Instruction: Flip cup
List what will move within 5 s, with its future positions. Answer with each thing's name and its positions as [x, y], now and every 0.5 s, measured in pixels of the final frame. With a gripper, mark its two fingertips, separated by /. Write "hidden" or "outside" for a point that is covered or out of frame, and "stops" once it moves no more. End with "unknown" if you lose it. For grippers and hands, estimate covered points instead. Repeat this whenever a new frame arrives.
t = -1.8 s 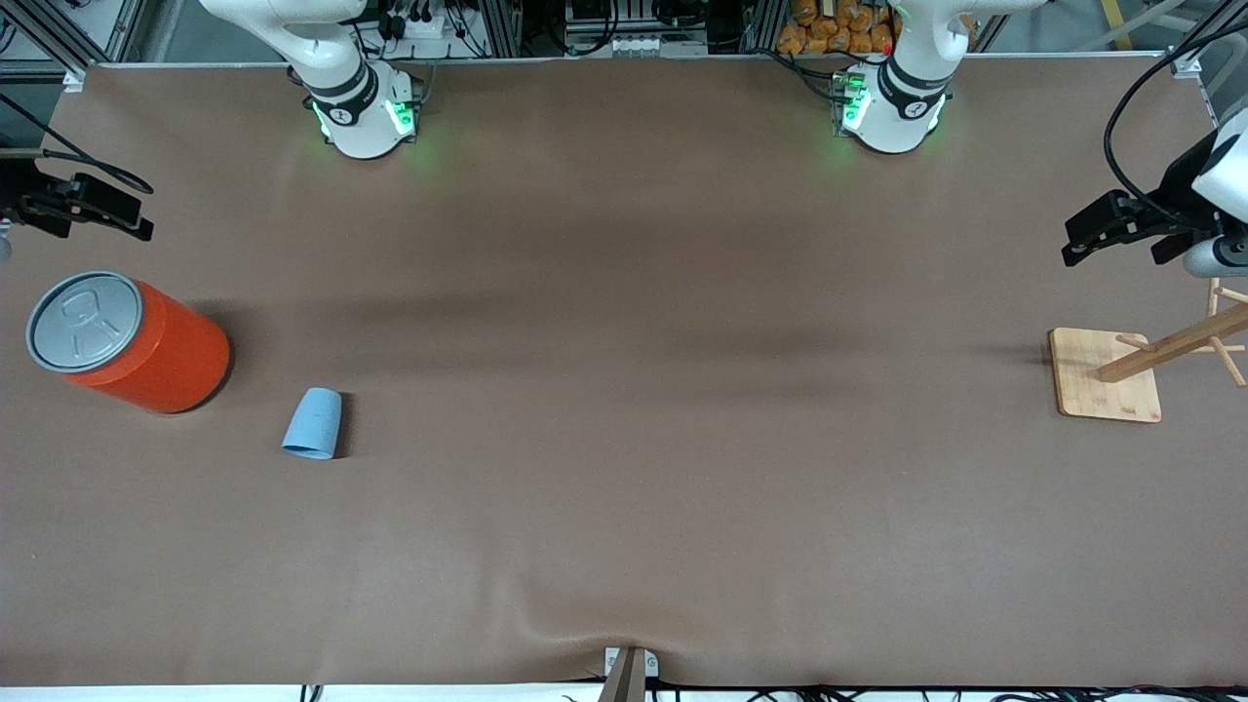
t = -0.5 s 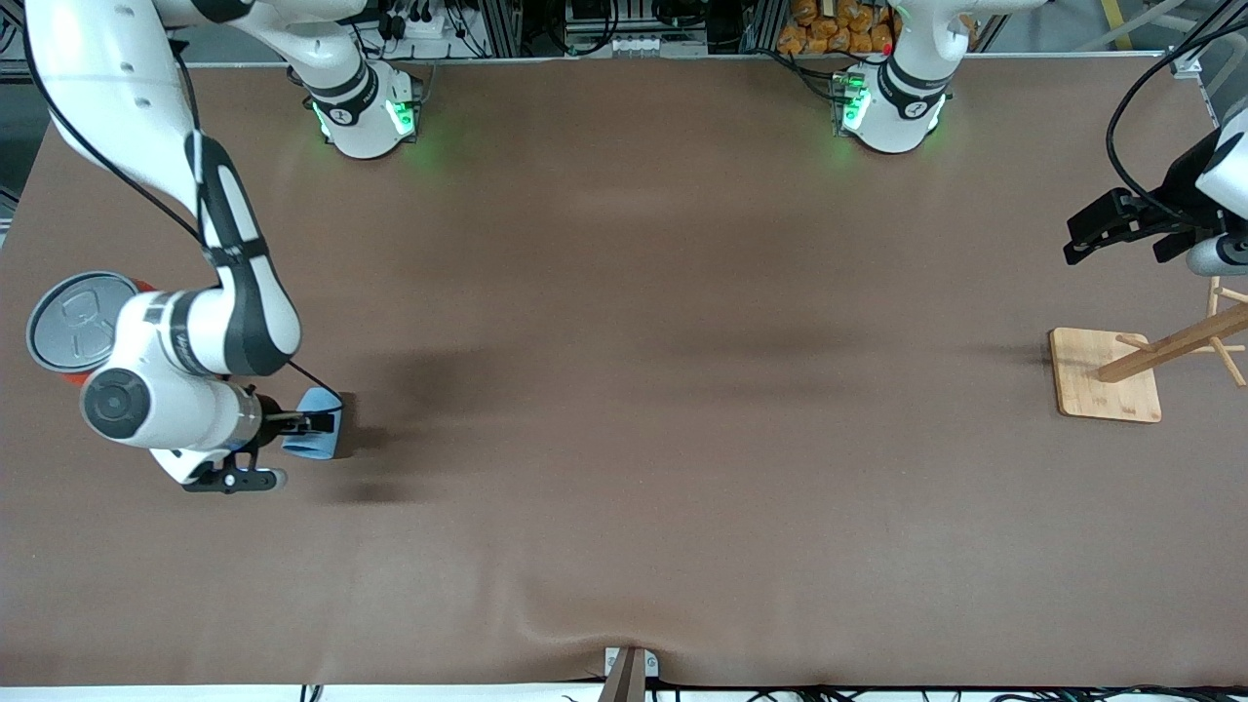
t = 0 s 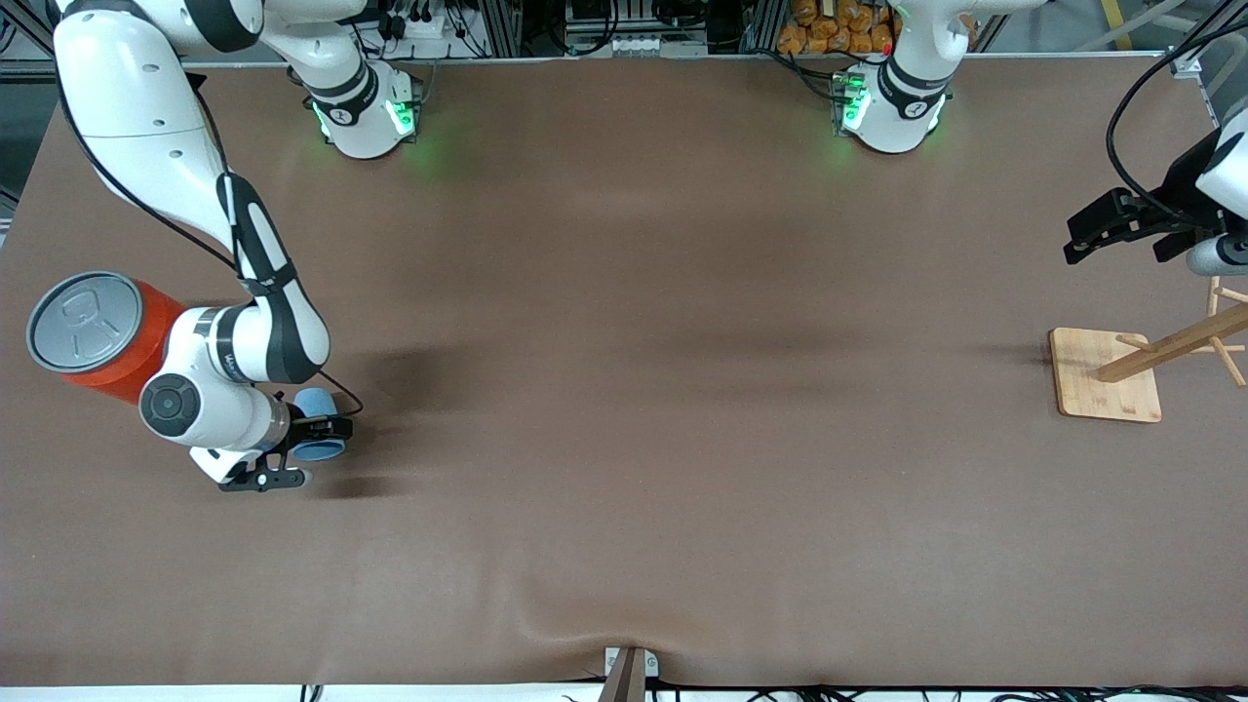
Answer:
light blue cup: [314, 425] [311, 422] [369, 419] [510, 380] [585, 366] [611, 371] stops
robot's left gripper: [1071, 258]/[1154, 254] [1071, 257]/[1154, 254] [1070, 257]/[1153, 254] [1069, 257]/[1152, 254] [1069, 256]/[1151, 253] [1067, 256]/[1149, 253] [1062, 257]/[1142, 254] [1045, 256]/[1121, 256] [942, 284]/[995, 290] [864, 339]/[897, 345] [779, 371]/[797, 376]
robot's right gripper: [291, 437]/[342, 434] [291, 439]/[331, 423] [351, 437]/[379, 401] [487, 419]/[494, 375] [605, 380]/[604, 340] [617, 393]/[615, 352] [606, 392]/[612, 344] [508, 376]/[546, 327] [296, 378]/[369, 351] [118, 307]/[199, 298] [76, 260]/[153, 260]

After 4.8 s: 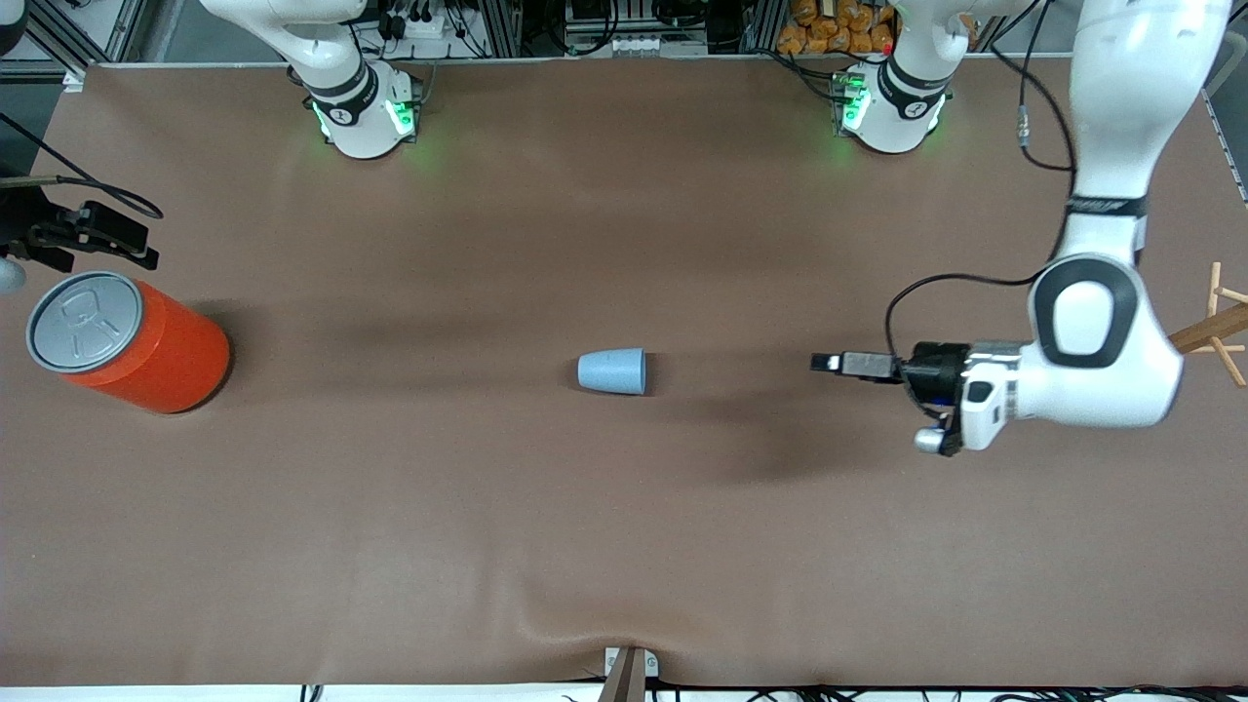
light blue cup: [612, 371] [612, 371] [612, 371] [612, 371] [612, 371] [612, 371] [612, 372] [611, 376] [610, 370] [681, 359] [813, 370]
robot's left gripper: [810, 363]/[831, 367] [723, 366]/[746, 374] [668, 375]/[689, 383] [622, 370]/[647, 379] [628, 374]/[652, 383] [616, 368]/[639, 377] [614, 369]/[626, 375] [619, 375]/[620, 376] [621, 375]/[622, 375] [672, 355]/[674, 356] [810, 369]/[813, 369]
robot's right gripper: [75, 265]/[153, 263] [74, 253]/[151, 255] [69, 237]/[147, 239] [61, 226]/[140, 228] [57, 241]/[136, 243] [51, 247]/[131, 249] stops

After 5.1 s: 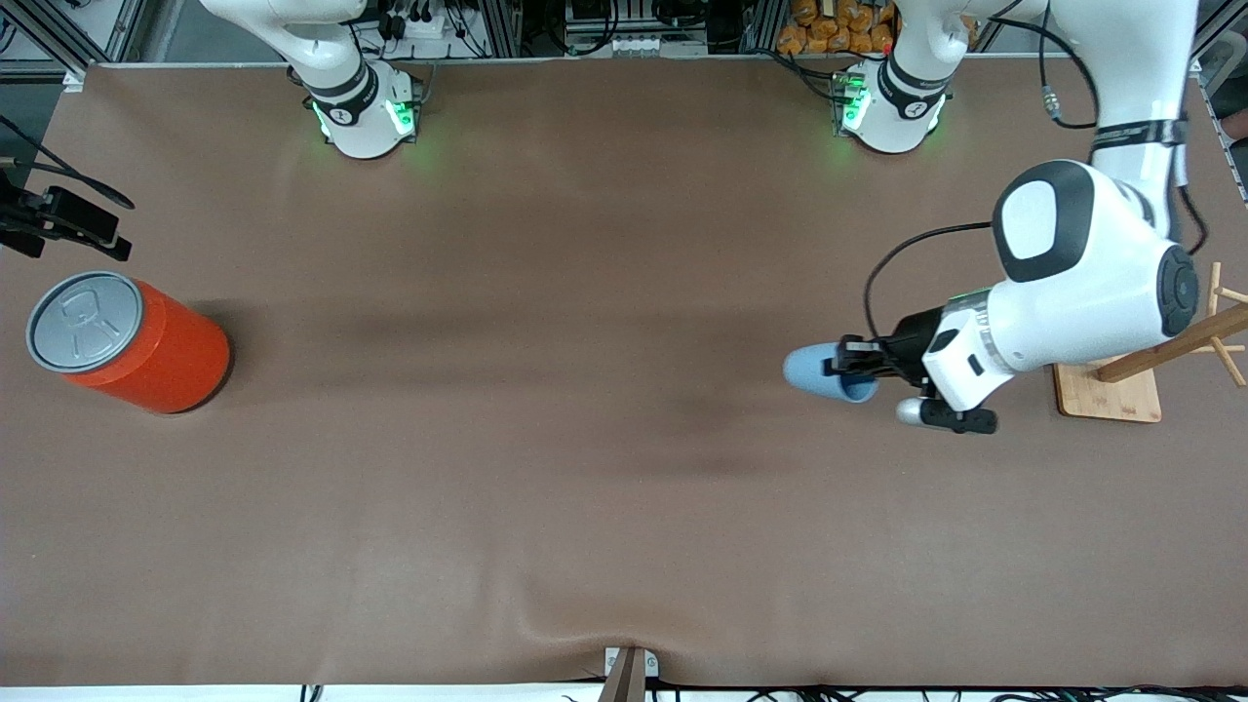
light blue cup: [831, 372] [855, 366] [879, 359] [899, 355] stops
robot's left gripper: [828, 369]/[831, 370] [938, 364]/[941, 365] [901, 358]/[904, 358] [890, 356]/[893, 356] [888, 367]/[891, 367] [881, 376]/[918, 371] [887, 373]/[946, 365] [933, 384]/[998, 372] [1003, 364]/[1077, 356] [1077, 280]/[1156, 272] [1118, 217]/[1203, 212]

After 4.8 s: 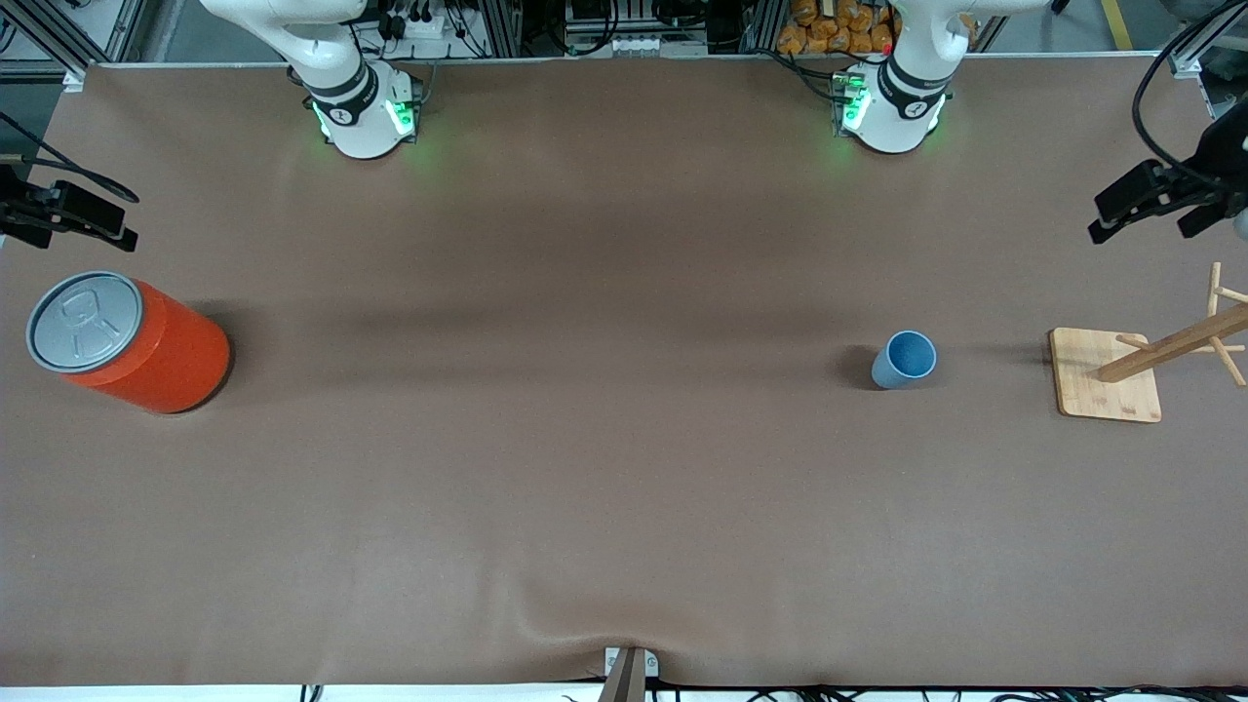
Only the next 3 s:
robot's left gripper: [1096, 239]/[1178, 232] [1137, 210]/[1224, 208] [1115, 205]/[1200, 199] [1105, 204]/[1189, 198] [1103, 217]/[1185, 211] stops

